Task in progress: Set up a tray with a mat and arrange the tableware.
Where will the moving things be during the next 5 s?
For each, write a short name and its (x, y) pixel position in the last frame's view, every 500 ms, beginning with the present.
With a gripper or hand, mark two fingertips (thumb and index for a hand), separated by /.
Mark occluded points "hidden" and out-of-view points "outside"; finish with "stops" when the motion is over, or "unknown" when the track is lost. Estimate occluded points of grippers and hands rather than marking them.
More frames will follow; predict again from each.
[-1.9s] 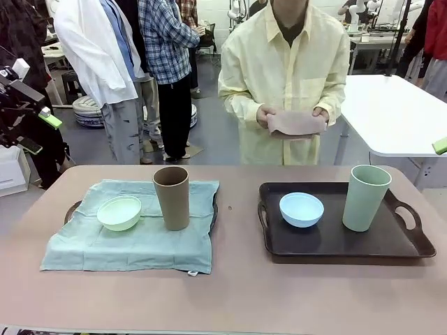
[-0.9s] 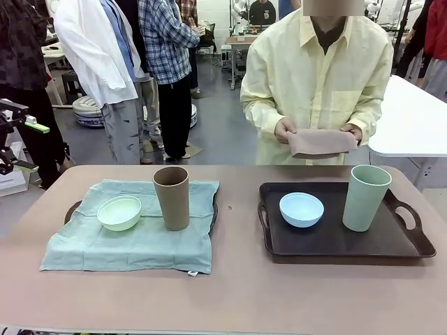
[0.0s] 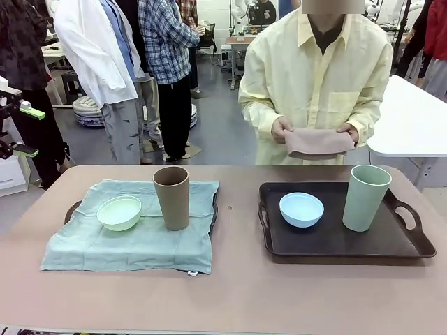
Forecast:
pinkish beige cloth mat: (319, 143) (312, 138) (315, 133) (319, 132) (308, 134) (303, 130) (301, 125) (303, 129) (305, 136) (304, 136) (304, 128)
hand on the left: (292, 130)/(290, 137) (286, 133)/(284, 139) (287, 133)/(285, 138) (297, 116)/(297, 126) (301, 102)/(303, 113) (305, 102)/(304, 108) (306, 101)/(302, 106) (305, 105)/(301, 110) (294, 112)/(290, 117) (266, 112)/(263, 118) (255, 96)/(254, 102)
hand on the right: (337, 131)/(344, 135) (330, 119)/(337, 124) (324, 107)/(331, 113) (312, 101)/(320, 108) (302, 101)/(310, 109) (305, 95)/(312, 104) (308, 95)/(313, 104) (309, 100)/(314, 107) (322, 105)/(327, 111) (351, 106)/(354, 112) (361, 111)/(359, 118)
robot's left gripper: (42, 120)/(35, 154) (42, 120)/(35, 154) (42, 120)/(35, 154) (47, 116)/(40, 149) (100, 97)/(78, 125) (148, 111)/(118, 130) (167, 114)/(136, 131) (184, 112)/(151, 127) (229, 124)/(193, 124) (247, 152)/(214, 148) (270, 169)/(237, 165)
robot's right gripper: outside outside outside outside outside outside outside outside outside (441, 170)/outside (442, 172)/outside

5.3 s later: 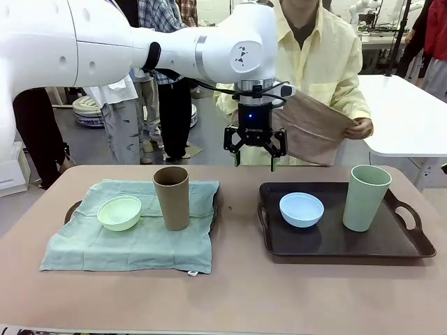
pinkish beige cloth mat: (304, 126) (285, 126) (295, 131) (300, 130) (304, 129) (300, 131) (300, 131) (299, 132) (301, 134) (306, 137) (307, 137)
hand on the left: (263, 82)/(265, 89) (286, 72)/(289, 77) (307, 88)/(303, 94) (309, 95)/(305, 100) (310, 101)/(306, 106) (308, 105)/(304, 110) (307, 104)/(303, 110) (305, 105)/(302, 111) (297, 107)/(294, 113) (280, 109)/(276, 116) (262, 104)/(259, 111)
hand on the right: (351, 121)/(348, 128) (327, 120)/(330, 128) (303, 98)/(302, 104) (310, 100)/(310, 107) (315, 102)/(315, 110) (309, 102)/(305, 111) (308, 102)/(306, 110) (310, 104)/(308, 112) (319, 105)/(318, 113) (340, 105)/(342, 112) (357, 101)/(358, 107)
robot's left gripper: (272, 170)/(239, 166) (272, 168)/(239, 164) (287, 170)/(254, 169) (287, 196)/(254, 192) (291, 202)/(258, 196) (297, 208)/(265, 201) (293, 213)/(262, 204) (291, 212)/(261, 202) (297, 207)/(266, 200) (294, 204)/(270, 200) (284, 208)/(277, 207)
robot's right gripper: (445, 171)/outside (443, 172)/outside (442, 175)/outside (419, 180)/(437, 204) (401, 183)/(421, 208) (396, 179)/(412, 201) (375, 182)/(387, 202) (366, 186)/(378, 205) (360, 189)/(372, 207) (356, 194)/(365, 208) (356, 199)/(360, 205)

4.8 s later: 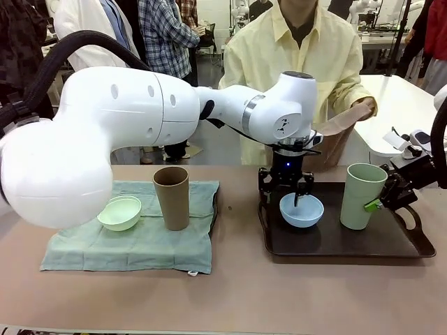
light blue bowl: (302, 209) (300, 207) (302, 206) (311, 190) (326, 159) (332, 143) stops
tall green cup: (362, 196) (362, 196) (362, 196) (376, 169) (402, 133) (416, 115) stops
pinkish beige cloth mat: (309, 138) (304, 134) (300, 136) (298, 136) (297, 116) (302, 113) (319, 142) (336, 168) (342, 176) (345, 174) (348, 208)
hand on the left: (269, 111)/(265, 117) (251, 94)/(249, 101) (242, 91)/(242, 100) (245, 97)/(247, 105) (245, 70)/(246, 80) (251, 67)/(248, 76) (260, 117)/(258, 118) (267, 164)/(265, 157) (270, 176)/(267, 167) (268, 177)/(266, 169) (275, 231)/(272, 223)
hand on the right: (353, 105)/(357, 111) (362, 95)/(360, 101) (365, 89)/(361, 96) (359, 90)/(356, 99) (361, 62)/(358, 73) (370, 59)/(371, 68) (397, 112)/(400, 112) (421, 162)/(425, 155) (424, 170)/(430, 166) (426, 164)/(434, 170) (442, 219)/(443, 223)
robot's left gripper: (285, 205)/(279, 204) (278, 211)/(277, 211) (282, 206)/(280, 205) (284, 202)/(282, 202) (303, 157)/(301, 157) (305, 141)/(303, 141) stops
robot's right gripper: (356, 201)/(358, 203) (355, 197)/(361, 206) (355, 194)/(365, 209) (359, 183)/(369, 200) (395, 123)/(409, 144) (408, 111)/(423, 134) stops

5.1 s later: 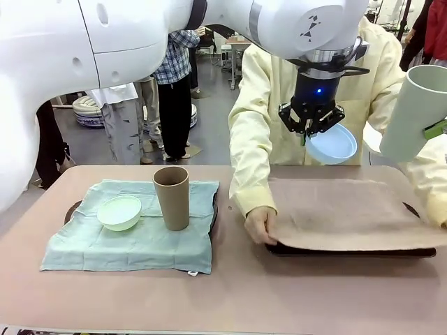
light blue bowl: (331, 144) (331, 144) (331, 144) (331, 144) (331, 144) (329, 176) (317, 199) (309, 207) (306, 204) (308, 203) (310, 203)
tall green cup: (416, 112) (416, 112) (416, 112) (416, 112) (416, 112) (407, 170) (397, 185) (383, 191) (374, 190) (372, 191) (370, 195)
pinkish beige cloth mat: (349, 216) (348, 232) stops
hand on the left: (276, 243)/(274, 235) (256, 206)/(247, 218) (251, 184)/(244, 192) (246, 163)/(242, 166) (218, 165)/(214, 172) outside outside outside outside outside outside
hand on the right: (446, 232)/(446, 234) (427, 200)/(437, 217) (407, 182)/(415, 193) (388, 164)/(393, 169) (351, 165)/(358, 170) outside outside outside outside outside outside
robot's left gripper: (305, 144)/(303, 144) (305, 144)/(303, 144) (305, 144)/(303, 144) (305, 144)/(303, 144) (305, 144)/(303, 144) (306, 176)/(304, 176) (293, 211)/(291, 211) (287, 212)/(286, 212) (284, 208)/(283, 208) (287, 210)/(285, 210) (290, 208)/(288, 208)
robot's right gripper: (408, 111)/(423, 133) (408, 111)/(423, 133) (408, 111)/(423, 133) (408, 111)/(423, 133) (408, 112)/(423, 134) (395, 162)/(411, 182) (386, 190)/(402, 210) (373, 185)/(387, 206) (364, 186)/(374, 204) (364, 187)/(374, 205) (363, 192)/(373, 209)

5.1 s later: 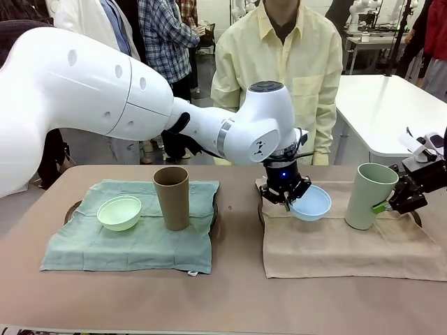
robot's left gripper: (290, 209)/(288, 210) (297, 212)/(279, 215) (294, 213)/(277, 216) (296, 203)/(268, 206) (282, 183)/(251, 181) (268, 143)/(234, 140) (266, 141)/(232, 138) (266, 141)/(232, 138) (266, 141)/(232, 138) (266, 141)/(232, 138) (228, 133)/(192, 137)
robot's right gripper: (363, 192)/(373, 210) (362, 192)/(374, 211) (370, 193)/(382, 213) (404, 185)/(412, 204) (427, 155)/(418, 169) (428, 139)/(407, 154) (427, 109)/(404, 122) (426, 114)/(404, 127) (426, 114)/(404, 127) (426, 114)/(403, 127) (438, 132)/(414, 142)

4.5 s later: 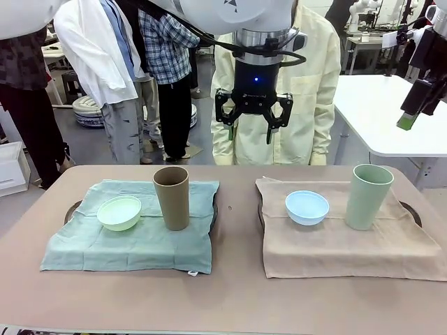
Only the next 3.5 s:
robot's left gripper: (266, 141)/(232, 138) (228, 133)/(192, 137) (152, 150)/(118, 159) (100, 157)/(65, 168) (108, 160)/(74, 170) (57, 143)/(37, 173) (5, 142)/outside outside
robot's right gripper: (426, 114)/(403, 127) (438, 132)/(414, 142) outside/(432, 142) outside outside/(446, 153) outside outside outside

